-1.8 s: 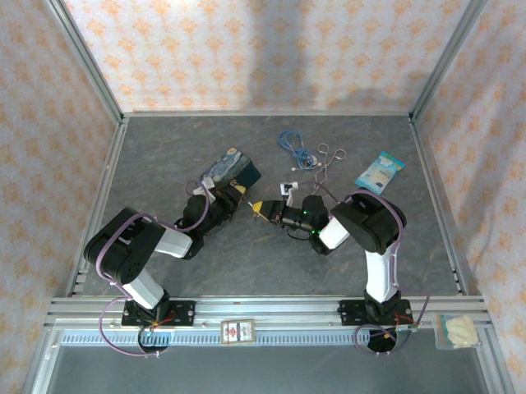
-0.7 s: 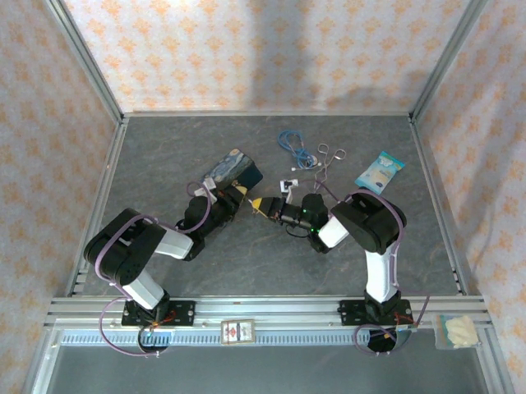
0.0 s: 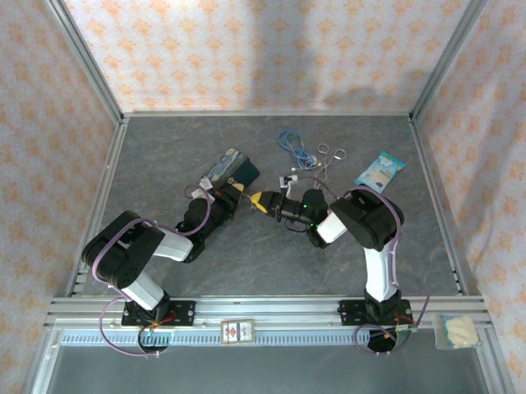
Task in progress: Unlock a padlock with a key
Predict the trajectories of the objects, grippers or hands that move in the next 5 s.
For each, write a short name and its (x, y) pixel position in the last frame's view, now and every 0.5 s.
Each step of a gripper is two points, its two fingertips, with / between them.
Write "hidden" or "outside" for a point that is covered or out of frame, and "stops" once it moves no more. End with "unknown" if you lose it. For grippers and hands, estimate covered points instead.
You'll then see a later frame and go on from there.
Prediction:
blue Starry Night tin box: (231, 172) (233, 172) (238, 176) (236, 178) (236, 178) (235, 178) (232, 177) (234, 178) (235, 178) (237, 180) (240, 181)

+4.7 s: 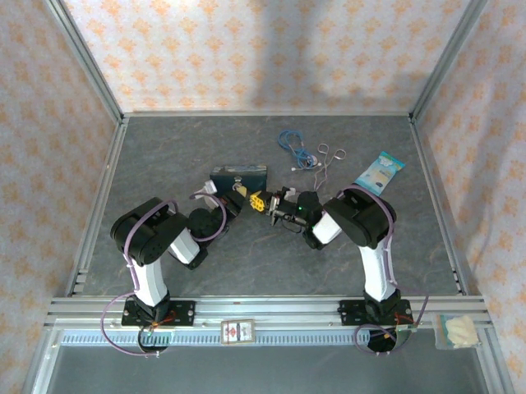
blue Starry Night tin box: (238, 181) (242, 181) (243, 183) (246, 184) (247, 186) (247, 186) (247, 185) (249, 183) (254, 182) (251, 184) (250, 184)
small black padlock: (241, 190) (242, 195) (242, 199) (242, 204) (242, 209) (242, 211) hidden hidden hidden (242, 210) (239, 211)
silver keys on a ring: (251, 199) (251, 204) (250, 210) (250, 219) (249, 224) (247, 228) hidden hidden hidden hidden hidden
robot's left gripper: (249, 190)/(249, 190) (250, 194)/(251, 194) (249, 201)/(249, 201) (249, 205)/(249, 205) (235, 207)/(245, 200) (201, 190)/(211, 180) (195, 196)/(205, 185) (193, 197)/(202, 186) (194, 195)/(203, 185) (196, 198)/(203, 189) (210, 207)/(215, 200)
robot's right gripper: (248, 200)/(248, 200) (249, 203)/(249, 205) (251, 202)/(257, 209) (266, 211)/(277, 214) (264, 206)/(277, 206) (224, 216)/(236, 210) (234, 220)/(245, 212) (242, 210)/(244, 209) (249, 211)/(249, 209) (244, 211)/(245, 210) (236, 212)/(236, 211)

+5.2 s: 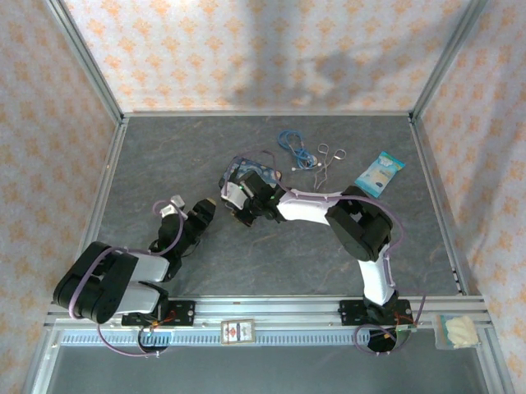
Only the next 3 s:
small black padlock: (238, 211) (246, 216) (281, 226) (285, 228) stops
silver keys on a ring: hidden (258, 230) (286, 241) stops
robot's left gripper: (212, 207)/(217, 199) (187, 194)/(196, 183) (180, 194)/(190, 181) (169, 191)/(184, 176) (132, 176)/(154, 159) (130, 185)/(154, 170) (144, 187)/(171, 178)
robot's right gripper: (232, 212)/(233, 211) (244, 219)/(245, 218) (277, 229)/(278, 228) (273, 228)/(284, 221) (326, 169)/(352, 168) (356, 178)/(380, 182) (358, 180)/(387, 185)

